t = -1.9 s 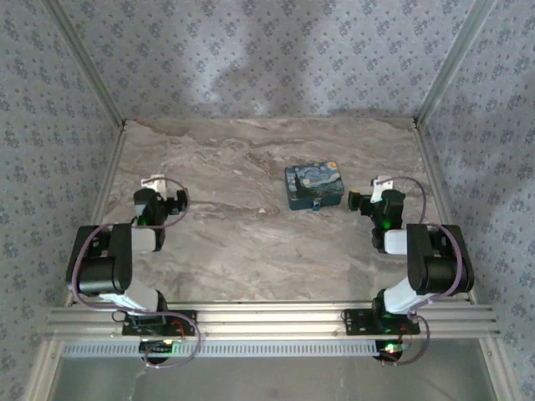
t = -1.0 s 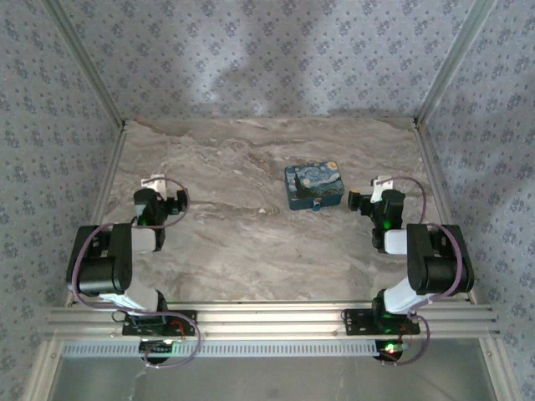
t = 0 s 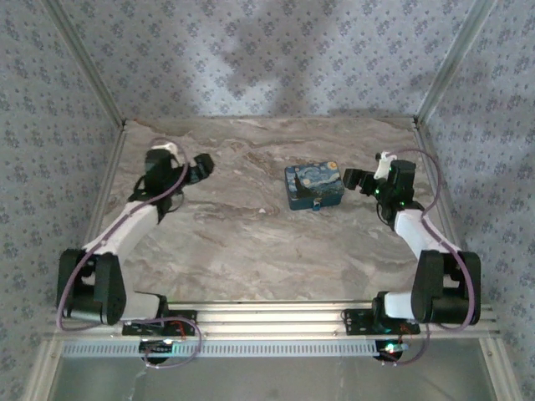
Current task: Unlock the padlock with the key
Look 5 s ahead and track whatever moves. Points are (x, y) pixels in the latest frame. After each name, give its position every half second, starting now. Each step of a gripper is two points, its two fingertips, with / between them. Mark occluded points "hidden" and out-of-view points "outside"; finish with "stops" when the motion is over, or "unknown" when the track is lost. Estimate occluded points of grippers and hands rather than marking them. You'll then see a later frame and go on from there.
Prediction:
blue Starry Night tin box: (314, 185) (314, 185) (313, 185) (298, 187) (273, 190) (262, 196) (255, 200) stops
small blue padlock: (316, 206) (316, 206) (315, 206) (301, 208) (278, 211) (270, 216) (264, 218) stops
robot's left gripper: (186, 169)/(208, 159) (264, 181)/(281, 173) (284, 189)/(299, 181) (280, 189)/(291, 183) (247, 198)/(259, 191) (226, 209)/(240, 200) (213, 187)/(230, 181) (236, 184)/(254, 180) stops
robot's right gripper: (348, 172)/(373, 176) (334, 174)/(354, 183) (322, 177)/(340, 185) (312, 180)/(331, 186) (279, 182)/(297, 184) (261, 189)/(280, 189) (287, 189)/(309, 189) (291, 250)/(308, 249) (297, 256)/(307, 256) (301, 256)/(302, 256) (296, 249)/(296, 249)

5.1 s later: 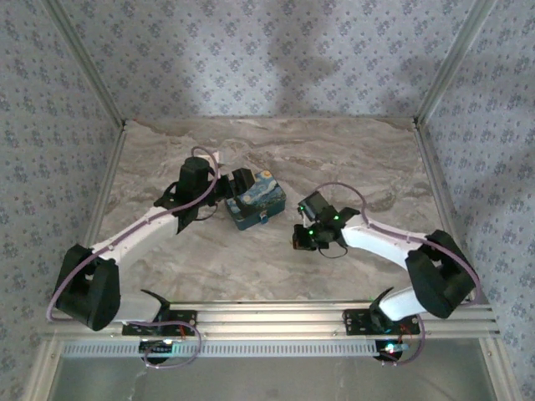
robot's left gripper: (237, 183)/(253, 176) (258, 188)/(270, 180) (273, 188)/(279, 184) (275, 186)/(275, 186) (277, 182)/(277, 182) (280, 184)/(280, 184) (280, 185)/(280, 185) (278, 185)/(280, 186) (227, 185)/(246, 180) (223, 196)/(244, 190) (228, 186)/(248, 181)
robot's right gripper: (296, 244)/(296, 244) (288, 202)/(288, 202) (281, 192)/(281, 192) (280, 193)/(280, 193) (290, 181)/(299, 182) (281, 191)/(286, 191) (279, 194)/(282, 194) (281, 195)/(281, 195) (288, 200)/(288, 200) (292, 204)/(292, 204) (292, 205)/(292, 205)

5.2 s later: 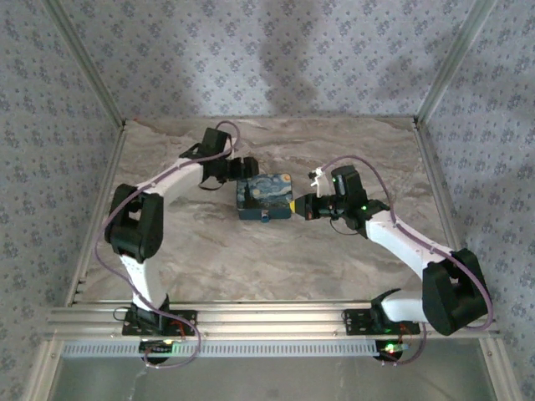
blue Starry Night tin box: (264, 196) (265, 196) (266, 196) (268, 191) (270, 185) (270, 185) (269, 185) (269, 186) stops
small metal key: hidden hidden hidden hidden hidden hidden hidden hidden hidden (285, 192) (282, 204)
robot's left gripper: (237, 175)/(256, 171) (233, 176)/(252, 173) (243, 217)/(260, 216) (248, 201)/(264, 198) (247, 201)/(261, 200) (250, 205)/(261, 205) (253, 204)/(265, 206) (254, 203)/(263, 205) (255, 203)/(260, 204) (261, 208)/(265, 208) (266, 214)/(270, 213)
robot's right gripper: (292, 206)/(292, 206) (290, 209)/(290, 209) (286, 199)/(286, 199) (285, 196)/(285, 196) (285, 194)/(285, 194) (281, 186)/(281, 186) (279, 187)/(279, 187) (278, 187)/(278, 187) (277, 187)/(277, 187) (288, 188)/(288, 188) (291, 227)/(291, 227)

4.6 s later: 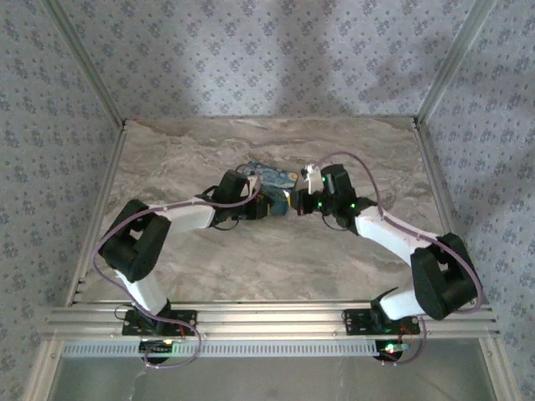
small metal key: (285, 192) (281, 207) (277, 222) (274, 219) stops
robot's right gripper: (289, 197)/(289, 197) (290, 228)/(290, 228) (280, 227)/(280, 227) (277, 223)/(277, 223) stops

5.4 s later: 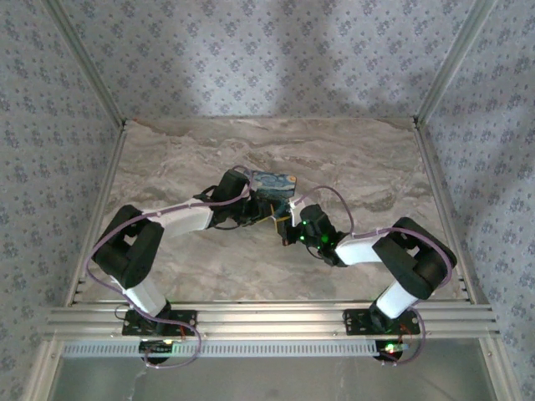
blue Starry Night tin box: (269, 192) (269, 192) (269, 192) (269, 192) (268, 191) (266, 190) (264, 189) (262, 188) stops
robot's left gripper: (268, 216)/(272, 214) (268, 216)/(272, 214) (269, 215)/(272, 213) (269, 215)/(273, 213) (269, 214)/(272, 212) (269, 207)/(273, 205) (269, 212)/(273, 209) (264, 219)/(275, 211) (256, 220)/(264, 212) stops
robot's right gripper: (277, 222)/(277, 222) (278, 221)/(278, 221) (278, 221)/(278, 221) (276, 220)/(276, 220) (274, 217)/(274, 217) (273, 209)/(273, 209) (274, 214)/(274, 214) (274, 218)/(274, 218) (271, 219)/(271, 219) (269, 219)/(269, 219) (266, 216)/(266, 216)

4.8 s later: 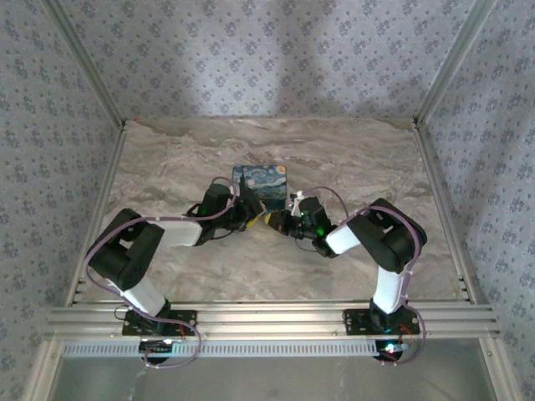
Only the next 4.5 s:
robot's left gripper: (257, 217)/(264, 210) (257, 215)/(264, 207) (261, 209)/(265, 205) stops
robot's right gripper: (267, 218)/(267, 218) (265, 216)/(265, 216) (265, 214)/(265, 214) (266, 210)/(270, 213) (275, 210)/(289, 205) (273, 233)/(282, 215) (268, 224)/(271, 214) (269, 220)/(270, 216) stops

